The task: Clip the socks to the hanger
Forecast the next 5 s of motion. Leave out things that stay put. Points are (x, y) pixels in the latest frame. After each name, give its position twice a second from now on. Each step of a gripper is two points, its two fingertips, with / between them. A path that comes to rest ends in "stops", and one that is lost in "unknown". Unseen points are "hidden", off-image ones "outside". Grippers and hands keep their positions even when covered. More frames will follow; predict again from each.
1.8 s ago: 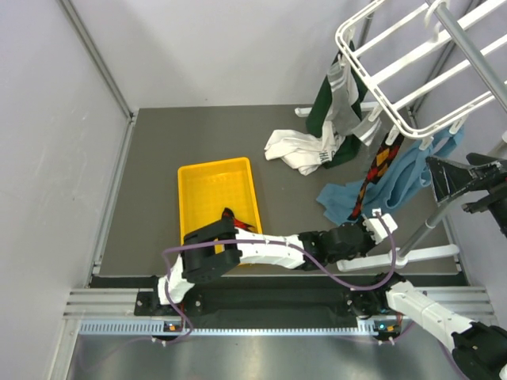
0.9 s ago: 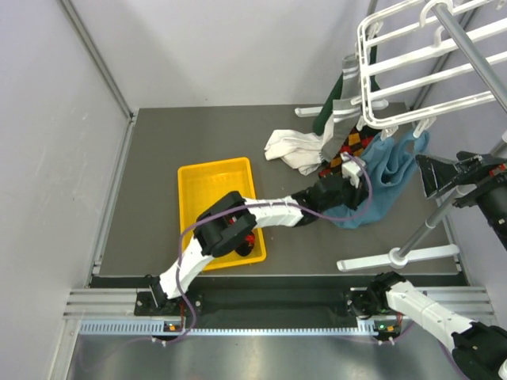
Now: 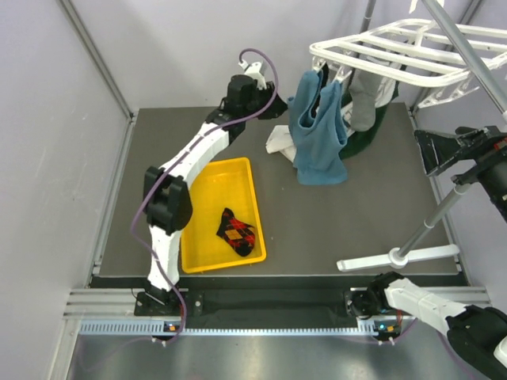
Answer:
white plastic clip hanger: (417, 55) (430, 51) (440, 48) (425, 46) (411, 44) (407, 44) (407, 44) (407, 44) (403, 45) (400, 49) (408, 55)
pair of blue socks: (318, 131) (329, 154) (364, 164) (336, 143) (307, 120) (300, 117) (300, 117) (299, 117) (293, 120) (284, 124) (292, 133)
robot's left gripper: (280, 106)/(287, 106) (333, 112)/(339, 122) (391, 184)/(397, 193) (331, 130)/(339, 135) (314, 109)/(321, 111) (320, 117)/(327, 119) (319, 118)/(326, 119) (320, 122)/(326, 124) (320, 130)/(326, 134) (343, 110)/(341, 118) (341, 153)/(343, 159)
robot's right gripper: (416, 126)/(454, 124) (417, 121)/(455, 120) (424, 124)/(460, 124) (405, 128)/(442, 128) (382, 108)/(418, 108) (396, 76)/(438, 83) (402, 70)/(427, 72) (404, 68)/(413, 69) (401, 72)/(405, 72) (404, 79)/(408, 79) (402, 85)/(407, 85)

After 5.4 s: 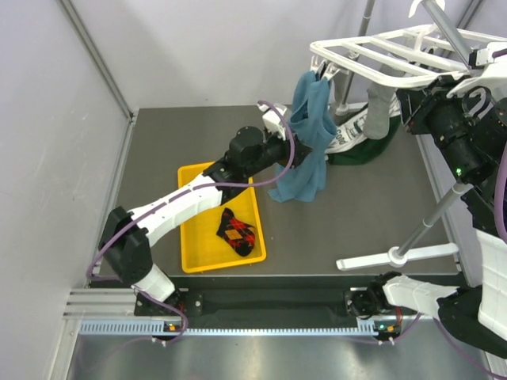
robot's left gripper: (302, 142)/(311, 147) (343, 126)/(350, 140) (378, 116)/(382, 129) (393, 109)/(395, 127) (404, 125)/(405, 128) (412, 129)/(415, 133) (401, 126)/(404, 129) (397, 125)/(399, 128) (388, 134)/(403, 151) (344, 108)/(360, 130) (340, 117)/(351, 132)
robot's right gripper: (400, 87)/(404, 87) (393, 91)/(397, 91) (389, 99)/(393, 98) (387, 100)/(391, 99) (388, 101)/(395, 101) (394, 107)/(417, 111) (394, 108)/(413, 113) (393, 112)/(407, 117) (394, 110)/(401, 113) (392, 110)/(399, 111) (388, 113)/(395, 114)

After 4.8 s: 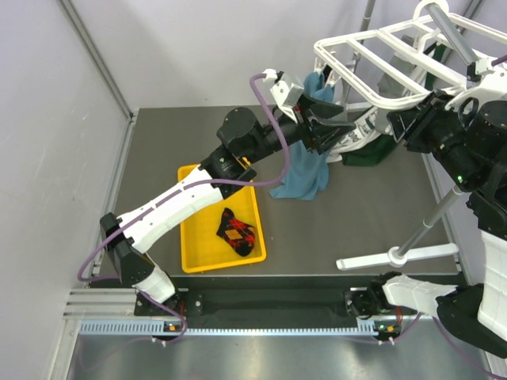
red, orange and black argyle sock: (236, 233) (236, 233) (236, 233) (236, 233) (236, 233) (236, 233) (233, 230) (233, 218) (296, 186) (336, 170) (349, 182)
robot's left gripper: (343, 108)/(355, 124) (341, 118)/(351, 132) (254, 159)/(267, 164) (213, 220)/(222, 216) (207, 236)/(218, 226) (211, 238)/(220, 229) (217, 229)/(218, 228) (226, 194)/(226, 194) (299, 155)/(299, 155) (344, 150)/(344, 150) (354, 142)/(354, 142)
robot's right gripper: (391, 112)/(398, 113) (389, 114)/(397, 115) (389, 117)/(396, 117) (384, 120)/(391, 120) (382, 120)/(389, 120) (382, 120)/(389, 120) (382, 120)/(389, 120) (382, 120)/(389, 120) (374, 122)/(381, 122) (371, 122)/(378, 122) (368, 124)/(374, 124)

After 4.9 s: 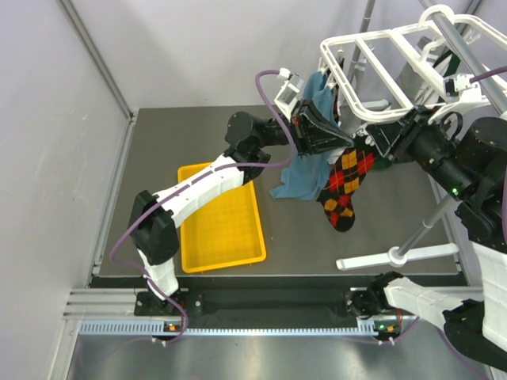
red, orange and black argyle sock: (346, 183) (368, 176) (358, 175) (346, 169) (347, 169) (345, 176) (339, 188) (337, 184) (337, 182) (336, 183) (338, 179)
white plastic clip hanger: (421, 65) (421, 64) (423, 63) (424, 61) (425, 60) (425, 61) (425, 68) (426, 72) stops
robot's left gripper: (354, 141)/(354, 141) (377, 153)/(377, 153) (366, 156)/(366, 156) (351, 148)/(351, 148) (355, 148)/(355, 148) (341, 138)/(341, 138) (341, 159)/(341, 159) (350, 154)/(350, 154) (347, 149)/(347, 149) stops
robot's right gripper: (367, 124)/(374, 124) (368, 123)/(374, 124) (376, 123)/(382, 124) (373, 123)/(380, 124) (368, 123)/(375, 125) (366, 127)/(372, 128) (359, 125)/(365, 124) (357, 127)/(362, 126) (355, 129)/(360, 128) stops

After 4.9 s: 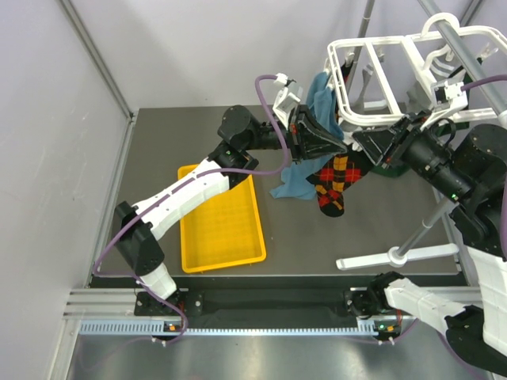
red, orange and black argyle sock: (338, 178) (336, 181) (334, 182) (333, 180) (335, 181) (359, 177) (386, 176) (378, 170) (346, 170) (360, 161) (388, 182)
white plastic clip hanger: (426, 74) (426, 75) (426, 76) (426, 78) (430, 80) stops
robot's left gripper: (347, 147)/(347, 147) (346, 146)/(346, 146) (346, 146)/(346, 146) (346, 144)/(346, 144) (348, 142)/(348, 142) (352, 130)/(352, 139) (327, 134)/(335, 149) (280, 181)/(294, 191) (262, 199)/(278, 205) (242, 210)/(258, 212) (231, 225)/(245, 225)
robot's right gripper: (353, 131)/(358, 130) (352, 130)/(357, 129) (349, 131)/(354, 130) (350, 138)/(355, 136) (349, 142)/(356, 138) (342, 166)/(366, 156) (358, 188)/(387, 176) (333, 222)/(356, 212) (305, 237)/(326, 228) (287, 231)/(308, 224) (281, 224)/(300, 218)

